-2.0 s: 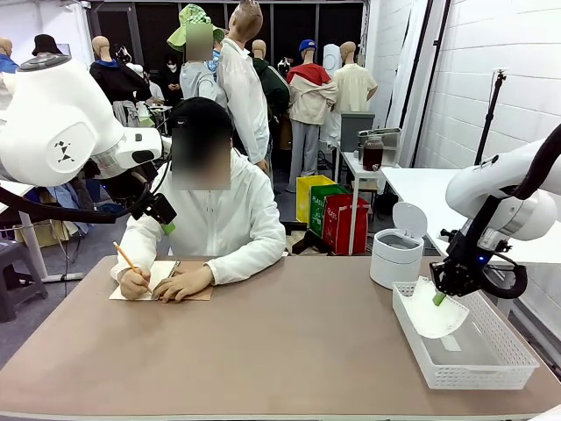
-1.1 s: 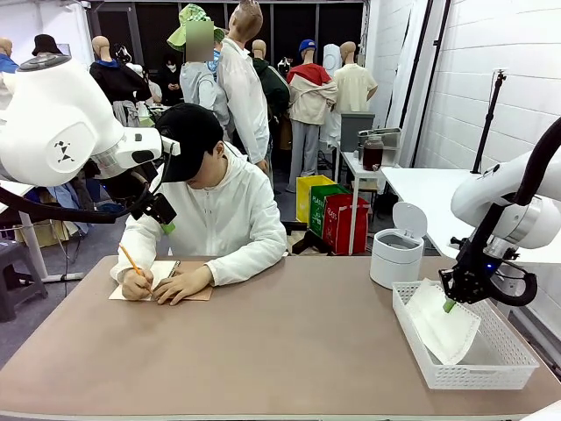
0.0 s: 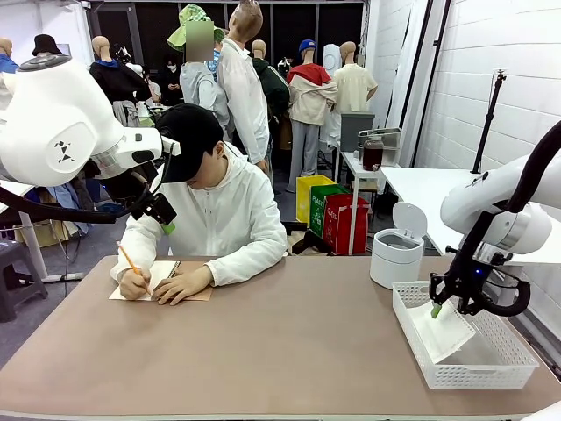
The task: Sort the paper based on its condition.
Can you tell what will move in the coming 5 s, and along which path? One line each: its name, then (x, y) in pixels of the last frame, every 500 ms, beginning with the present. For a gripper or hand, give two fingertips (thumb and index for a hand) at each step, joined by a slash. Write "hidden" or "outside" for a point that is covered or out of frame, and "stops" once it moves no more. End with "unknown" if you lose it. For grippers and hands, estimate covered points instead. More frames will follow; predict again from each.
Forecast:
hand on the right: (174, 271)/(152, 295) (174, 271)/(152, 295) (174, 271)/(152, 295) (174, 271)/(152, 295) (174, 271)/(152, 295) (174, 271)/(152, 295) (174, 271)/(152, 295) (174, 271)/(152, 295) (173, 268)/(150, 291) (172, 263)/(148, 286) (171, 259)/(146, 280)
robot's right gripper: (449, 325)/(435, 319) (469, 325)/(435, 312) (474, 324)/(435, 311) (473, 321)/(434, 308) (473, 322)/(434, 308) (467, 294)/(427, 281) (428, 250)/(391, 249) (400, 241)/(371, 251) (399, 239)/(370, 248) (380, 221)/(355, 232) (374, 217)/(351, 230)

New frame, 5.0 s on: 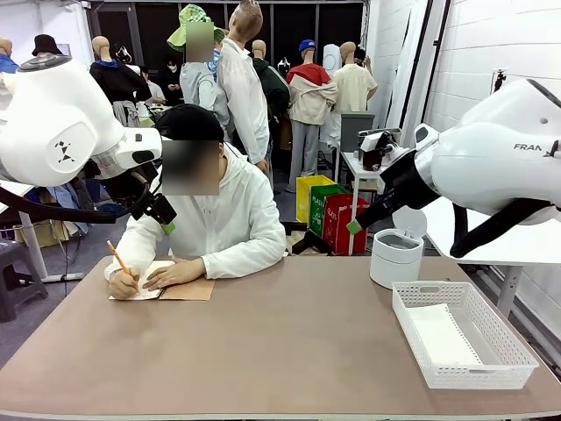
hand on the left: (136, 280)/(137, 287) (136, 280)/(137, 287) (136, 280)/(137, 287) (136, 281)/(136, 288) (134, 281)/(134, 288) (133, 281)/(133, 288) (131, 281)/(131, 288) (131, 281)/(131, 288) (128, 281)/(128, 288) stops

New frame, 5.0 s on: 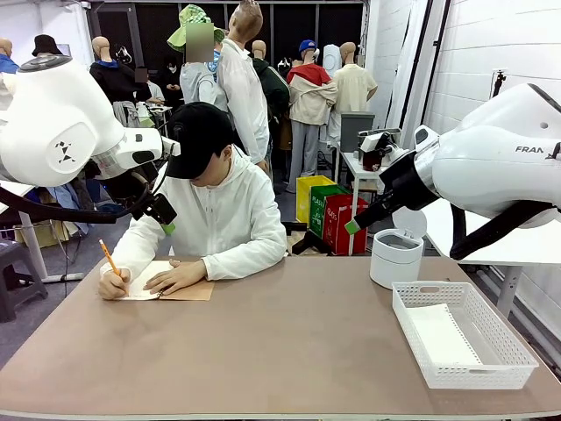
hand on the left: (126, 280)/(125, 288) (125, 280)/(124, 287) (124, 279)/(123, 287) (123, 279)/(122, 287) (122, 279)/(121, 287) (121, 279)/(119, 286) (119, 280)/(117, 287) (119, 280)/(117, 287) (116, 280)/(113, 287) (115, 280)/(110, 287) (120, 273)/(113, 278)

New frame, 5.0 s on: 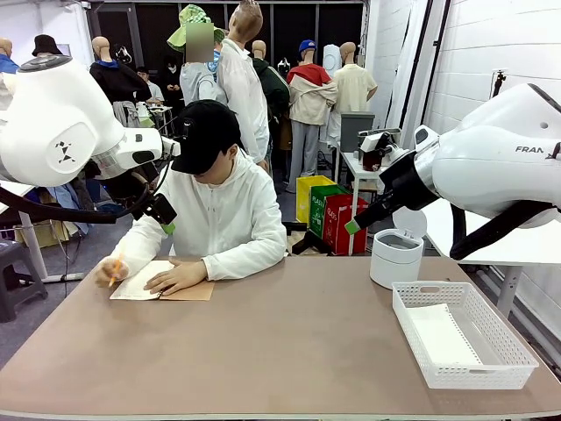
white notebook page: (145, 281) (145, 281) (145, 281) (145, 280) (145, 278) (145, 277) (150, 268) (162, 253) (173, 237) (179, 233) (182, 235)
orange pencil: (117, 269) (159, 267) (207, 281) (227, 287) stops
hand on the left: (120, 273)/(113, 278) (158, 265)/(162, 271) (155, 278)/(152, 289) (155, 281)/(149, 295) (158, 278)/(150, 294) (161, 277)/(151, 293) (172, 267)/(164, 280) (189, 245)/(185, 255) (197, 221)/(196, 230) (188, 214)/(190, 221) (175, 217)/(179, 222)
hand on the right: (169, 261)/(145, 284) (167, 261)/(167, 269) (209, 272)/(207, 281) (220, 277)/(226, 284) (203, 276)/(208, 287) (180, 275)/(175, 293) (176, 270)/(162, 296) (179, 268)/(162, 296) (180, 268)/(162, 296) (186, 259)/(174, 282) (199, 249)/(193, 263)

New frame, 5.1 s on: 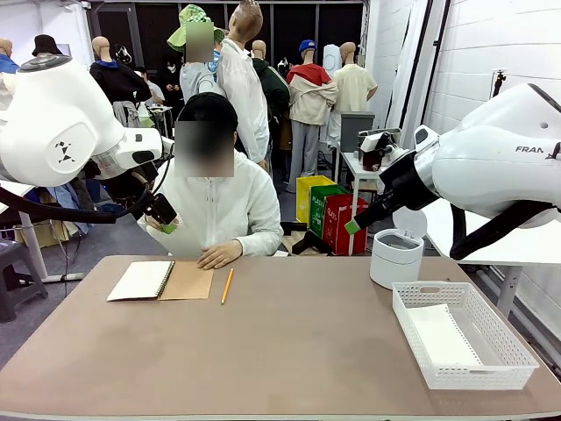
white notebook page: (182, 235) (186, 235) (190, 232) (195, 235) (191, 231) (190, 226) (190, 224) (195, 224) (202, 224) (207, 227) (228, 262)
hand on the left: (175, 218)/(179, 223) (178, 218)/(183, 223) (192, 218)/(199, 221) (194, 228)/(205, 228) (189, 226)/(195, 232) (186, 218)/(192, 222) (185, 211)/(194, 207) (181, 214)/(187, 215) (176, 219)/(176, 228) (164, 228)/(153, 229) (160, 236)/(150, 239)
hand on the right: (202, 249)/(197, 262) (204, 239)/(197, 259) (207, 237)/(193, 246) (203, 233)/(194, 239) (194, 227)/(184, 234) (190, 220)/(178, 228) (191, 217)/(176, 227) (194, 215)/(182, 225) (197, 213)/(190, 222) (197, 217)/(194, 223) (221, 253)/(220, 260)

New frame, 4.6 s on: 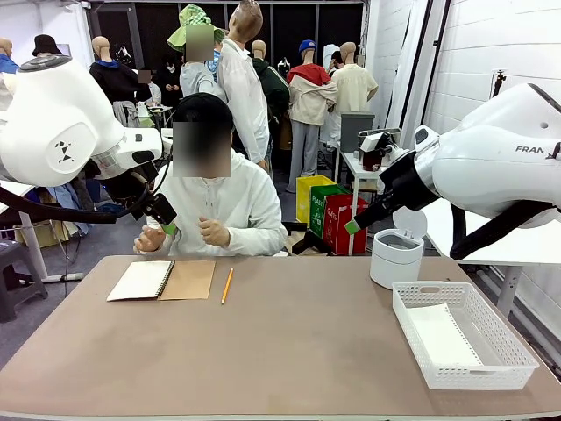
white notebook page: (209, 230) (233, 270) (254, 306) (265, 323) stops
orange pencil: (227, 287) (227, 287) (227, 287) (227, 287) (227, 287) (227, 287) (228, 286) (193, 275) stops
hand on the left: (160, 230)/(145, 229) (160, 238)/(152, 242) (160, 244)/(158, 253) (161, 243)/(159, 253) (161, 241)/(161, 252) (164, 244)/(161, 252) (167, 245)/(165, 253) (171, 248)/(168, 258) (174, 246)/(171, 255) (177, 243)/(175, 252) (180, 241)/(177, 250)
hand on the right: (200, 218)/(198, 225) (226, 261)/(226, 269) (245, 295)/(250, 301) (240, 284)/(257, 280) (238, 255)/(244, 261) (235, 256)/(244, 264) (224, 270)/(235, 271) (201, 256)/(205, 261) (199, 253)/(206, 259) (198, 250)/(207, 256) (197, 247)/(208, 254)
robot's right gripper: (371, 217)/(348, 229) (371, 217)/(348, 229) (371, 217)/(348, 229) (371, 217)/(348, 229) (371, 217)/(348, 229) (371, 217)/(348, 230) (342, 232)/(320, 249) (307, 254)/(289, 277) (306, 256)/(289, 278) (306, 254)/(291, 278) (283, 268)/(280, 292)

